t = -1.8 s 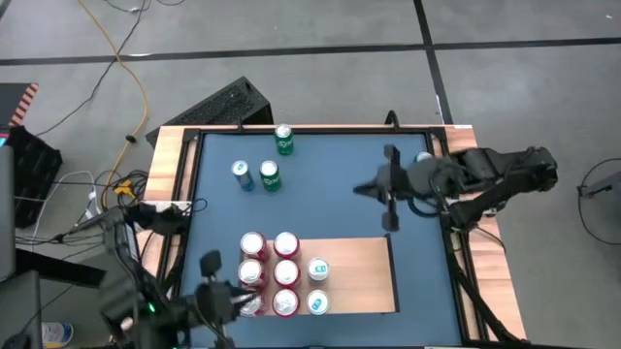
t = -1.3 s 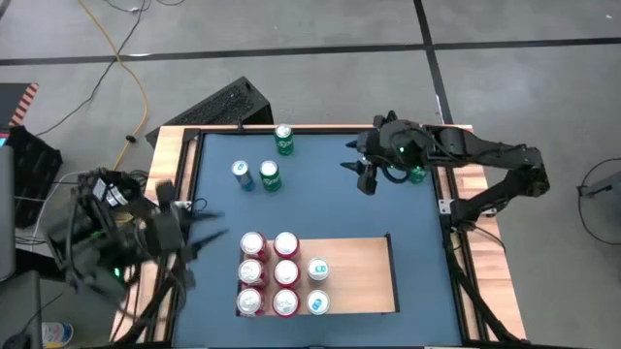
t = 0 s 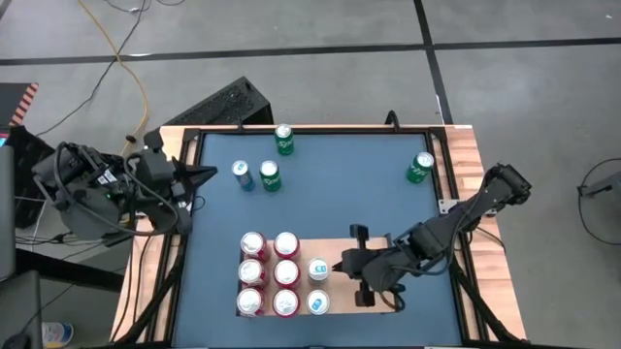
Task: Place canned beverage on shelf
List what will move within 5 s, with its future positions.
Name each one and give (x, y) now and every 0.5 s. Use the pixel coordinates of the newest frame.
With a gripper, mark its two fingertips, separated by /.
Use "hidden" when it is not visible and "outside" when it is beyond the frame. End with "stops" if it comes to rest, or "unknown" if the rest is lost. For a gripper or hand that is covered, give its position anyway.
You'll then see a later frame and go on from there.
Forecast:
robot's left gripper: (220, 169)/(220, 169) (220, 169)/(220, 169) (220, 169)/(220, 169) (221, 173)/(221, 173) (221, 176)/(221, 176) (221, 175)/(221, 176) (219, 150)/(223, 159) (222, 125)/(231, 143) (233, 140)/(237, 155) (239, 155)/(241, 169) (242, 159)/(243, 173)
robot's right gripper: (333, 268)/(333, 268) (327, 265)/(327, 265) (336, 273)/(336, 273) (327, 318)/(327, 318) (324, 316)/(324, 316) (326, 308)/(326, 308) (364, 240)/(364, 238) (377, 200)/(379, 188) (378, 192)/(382, 175) (377, 187)/(380, 170) (377, 185)/(380, 168)

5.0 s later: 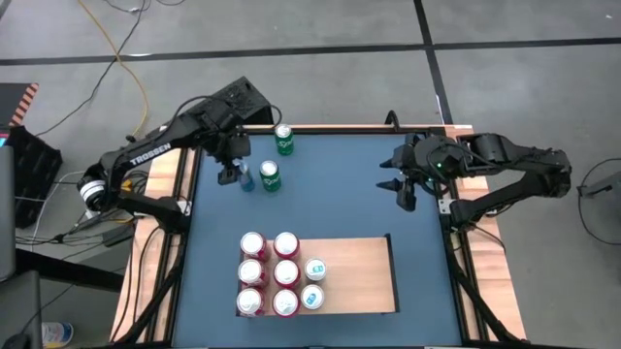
slim blue and silver can: (244, 175) (244, 175) (244, 175) (244, 175) (243, 175) (242, 175) (247, 168) (255, 157) (285, 167) (294, 172) (294, 173)
robot's left gripper: (242, 159)/(243, 173) (241, 164)/(242, 178) (238, 154)/(241, 172) (237, 153)/(241, 172) (239, 163)/(243, 181) (242, 164)/(246, 177) (237, 161)/(243, 171) (246, 146)/(252, 159) (278, 155)/(282, 172) (288, 158)/(291, 175) (287, 159)/(290, 176)
robot's right gripper: (377, 185)/(380, 168) (378, 185)/(381, 168) (377, 184)/(380, 168) (377, 184)/(381, 168) (379, 185)/(382, 168) (379, 185)/(383, 169) (379, 185)/(383, 169) (371, 188)/(374, 171) (332, 180)/(333, 160) (305, 193)/(307, 167) (294, 188)/(298, 162)

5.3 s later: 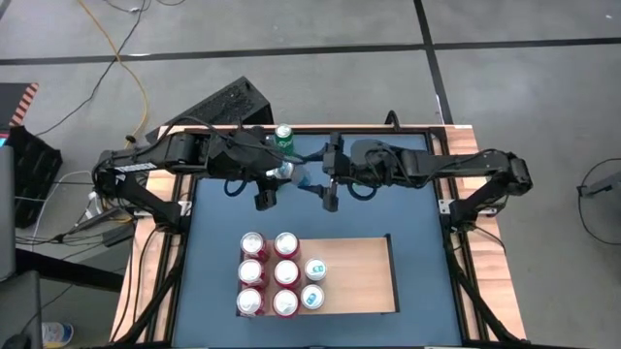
slim blue and silver can: (294, 174) (296, 171) (297, 168) (298, 166) (301, 165) (303, 164) (302, 163) (310, 166) (324, 171) (337, 182) (328, 210)
robot's left gripper: (287, 161)/(291, 178) (288, 159)/(292, 176) (288, 154)/(294, 170) (288, 152)/(296, 166) (284, 147)/(294, 161) (292, 151)/(302, 164) (292, 150)/(303, 163) (293, 151)/(303, 164) (291, 144)/(303, 168) (257, 129)/(264, 160) (248, 122)/(257, 153)
robot's right gripper: (298, 185)/(302, 159) (301, 182)/(305, 156) (298, 180)/(303, 155) (294, 181)/(299, 157) (294, 175)/(301, 151) (295, 173)/(302, 150) (297, 171)/(304, 148) (300, 168)/(304, 155) (297, 176)/(300, 163) (330, 194)/(331, 181) (320, 233)/(321, 220)

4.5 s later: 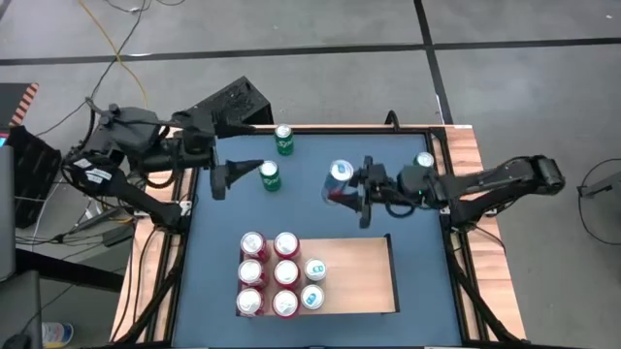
slim blue and silver can: (337, 182) (328, 210) (320, 233) (320, 236) (319, 239) (319, 240) stops
robot's right gripper: (330, 194)/(331, 181) (320, 233)/(321, 220) (315, 247)/(317, 234) (316, 252)/(316, 237) (315, 254)/(314, 238) (316, 253)/(315, 237) (317, 257)/(315, 240) (317, 258)/(314, 240) (317, 260)/(314, 238) (328, 261)/(324, 239) (337, 252)/(336, 242)

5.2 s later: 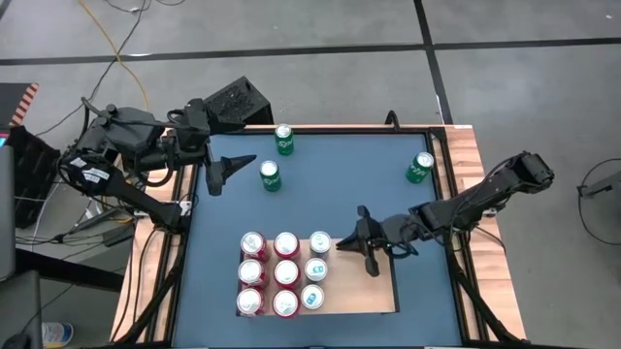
robot's left gripper: (247, 125)/(257, 155) (247, 125)/(257, 155) (247, 124)/(257, 155) (247, 124)/(257, 155) (243, 122)/(255, 150) (241, 126)/(256, 150) (254, 125)/(267, 150) stops
robot's right gripper: (337, 247)/(337, 246) (334, 247)/(334, 246) (328, 249)/(328, 249) (327, 247)/(327, 247) (334, 225)/(334, 224) (399, 182)/(406, 167) (409, 167)/(428, 154) (411, 163)/(431, 155) (413, 163)/(435, 158) (408, 165)/(427, 158) (412, 159)/(432, 153)

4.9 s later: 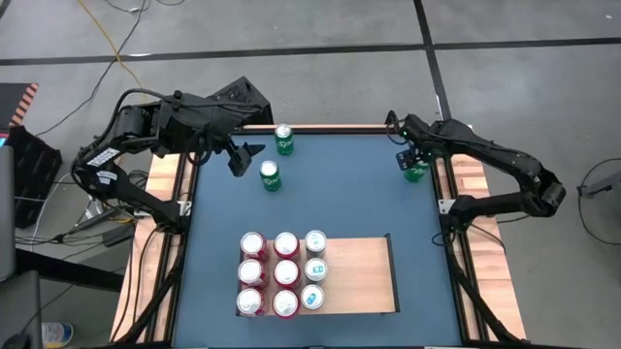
green Sprite can: (417, 167) (417, 167) (415, 167) (408, 155) (384, 175) (368, 255) hidden hidden hidden hidden (352, 282)
robot's left gripper: (252, 123)/(266, 146) (252, 123)/(265, 146) (252, 123)/(265, 146) (251, 123)/(265, 146) (251, 127)/(266, 148) (253, 138)/(265, 160) stops
robot's right gripper: (411, 160)/(431, 154) (410, 165)/(430, 159) (409, 164)/(424, 158) (400, 156)/(415, 150) (385, 175)/(396, 163) (369, 257)/(374, 237) (357, 285)/(360, 261) (353, 288)/(355, 264) (354, 295)/(355, 267) (349, 297)/(350, 267) (354, 259)/(359, 234)

